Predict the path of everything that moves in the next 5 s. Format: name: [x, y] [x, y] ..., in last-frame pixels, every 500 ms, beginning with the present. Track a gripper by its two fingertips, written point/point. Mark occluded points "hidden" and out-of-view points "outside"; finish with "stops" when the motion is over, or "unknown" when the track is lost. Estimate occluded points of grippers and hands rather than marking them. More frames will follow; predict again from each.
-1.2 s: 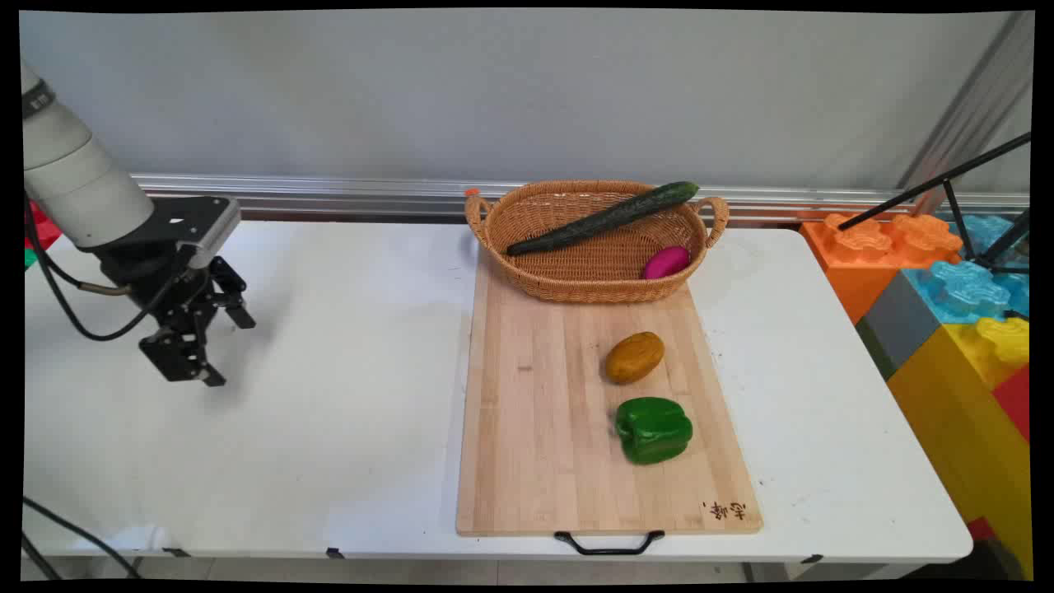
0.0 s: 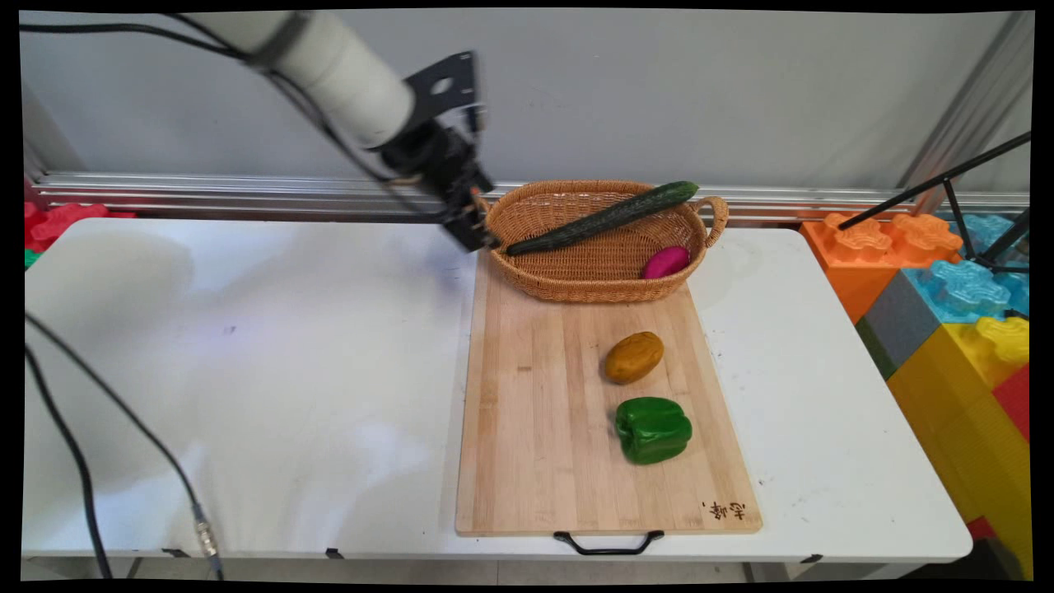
long green cucumber: [603, 219] [603, 219] [603, 219] [603, 219] [603, 215] [606, 189] [616, 176] [599, 246] [579, 317] [559, 387] [548, 437]
black robot gripper: [494, 245]/[489, 201] [571, 228]/[559, 200] [606, 239]/[593, 209] [619, 247]/[605, 217] [617, 234]/[607, 210] [619, 203]/[611, 182] [628, 192]/[618, 168] [605, 266]/[602, 236] [576, 337]/[581, 306] [548, 404]/[561, 373] [533, 454]/[556, 418]

